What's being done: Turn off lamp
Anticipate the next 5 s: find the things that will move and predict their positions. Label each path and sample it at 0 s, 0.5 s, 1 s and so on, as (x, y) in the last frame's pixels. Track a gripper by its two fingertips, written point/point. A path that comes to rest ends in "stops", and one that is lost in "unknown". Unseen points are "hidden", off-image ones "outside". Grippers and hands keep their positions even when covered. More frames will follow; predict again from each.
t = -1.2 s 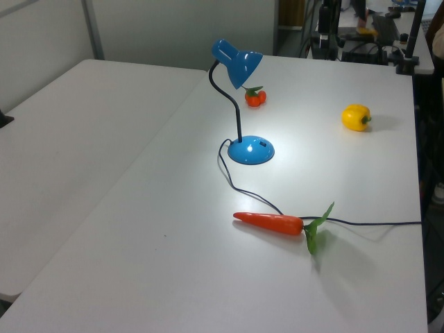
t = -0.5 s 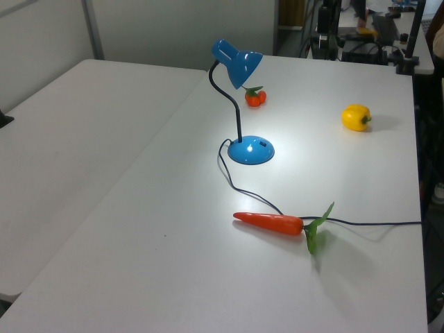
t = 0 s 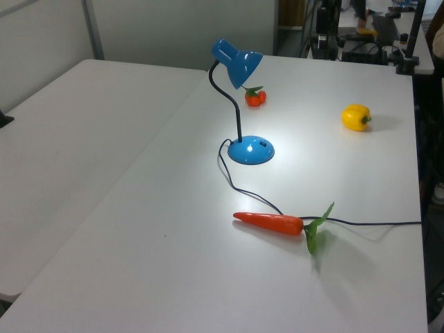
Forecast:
robot gripper: (322, 48)/(323, 37) (324, 49)/(325, 46) (323, 51)/(323, 49) (311, 77)/(311, 75) (293, 113)/(293, 110) (280, 135)/(281, 132) (271, 144)/(272, 142) (266, 147)/(266, 145) (266, 148)/(266, 145) (267, 148)/(268, 146) (274, 149)/(275, 147)

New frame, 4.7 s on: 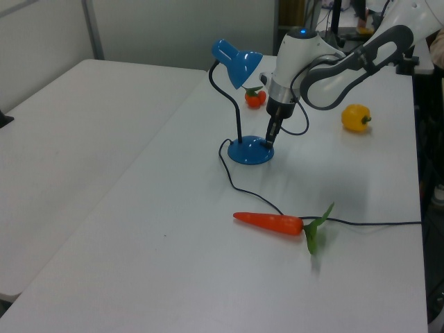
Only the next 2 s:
robot gripper: (268, 148)/(269, 146) (277, 149)/(278, 147) (295, 119)/(295, 117) (309, 83)/(309, 80) (317, 62)/(317, 60)

